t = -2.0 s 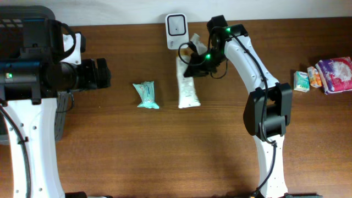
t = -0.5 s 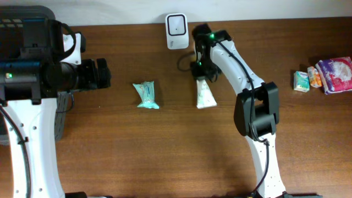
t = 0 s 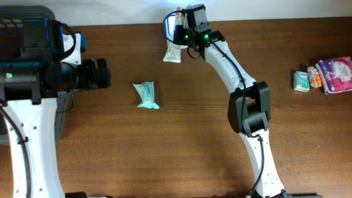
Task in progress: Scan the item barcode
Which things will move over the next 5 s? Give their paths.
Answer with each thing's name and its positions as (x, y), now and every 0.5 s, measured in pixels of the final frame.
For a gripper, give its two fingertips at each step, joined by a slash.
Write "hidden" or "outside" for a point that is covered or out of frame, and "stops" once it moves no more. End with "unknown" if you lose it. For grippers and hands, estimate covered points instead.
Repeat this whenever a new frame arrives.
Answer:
white tube with leaf print: (175, 36) (208, 46) (259, 64) (301, 85) (334, 102) stops
teal wipes packet: (146, 95) (146, 95) (146, 95) (146, 95) (146, 95) (146, 95) (161, 92) (182, 89) (184, 90) (183, 90) (201, 90)
robot's right gripper: (175, 33)/(175, 33) (208, 41)/(208, 41) (350, 92)/(350, 92) (338, 86)/(343, 97) (201, 53)/(218, 55) (142, 85)/(154, 82) (151, 95)/(153, 95) (184, 85)/(195, 86) (170, 86)/(182, 83) (175, 81)/(185, 79) (198, 79)/(215, 77)

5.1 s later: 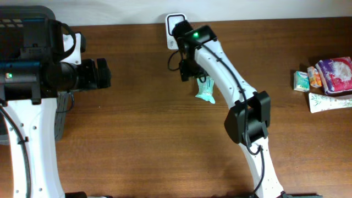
teal wipes packet: (205, 90) (203, 92) (182, 88) (194, 92) (186, 82) (176, 57) (177, 45) (210, 80) (217, 83) (217, 84) (215, 88)
robot's right gripper: (189, 78)/(208, 75) (201, 91)/(204, 90) (190, 91)/(196, 94) (188, 89)/(206, 88) (179, 84)/(179, 84) (176, 42)/(176, 42) (173, 42)/(173, 42) (217, 81)/(220, 81) (201, 88)/(201, 88) (212, 94)/(222, 89) (215, 88)/(231, 85)

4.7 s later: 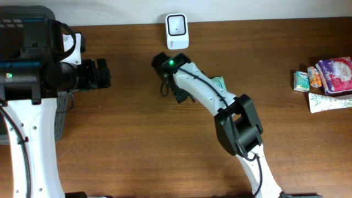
teal wipes packet: (217, 87) (213, 89) (190, 43) (176, 12) (176, 10) (222, 27) (299, 65) (313, 83) stops
robot's right gripper: (189, 96)/(207, 86) (212, 93)/(222, 91) (182, 22)/(182, 22) (178, 15)/(178, 15) (182, 15)/(182, 15) (185, 21)/(185, 21) (322, 70)/(328, 73) (283, 43)/(313, 53) (269, 115)/(306, 117) (274, 123)/(310, 128) (250, 121)/(281, 116)

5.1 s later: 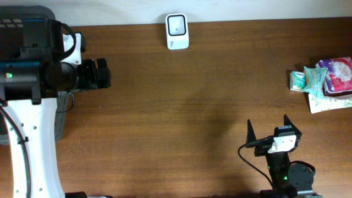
robot's left gripper: (77, 79)/(110, 73) (77, 79)/(110, 73) (77, 79)/(110, 73) (77, 79)/(110, 73) (85, 87)/(117, 82) (110, 127)/(137, 132) (97, 123)/(126, 127) (88, 126)/(118, 124) stops

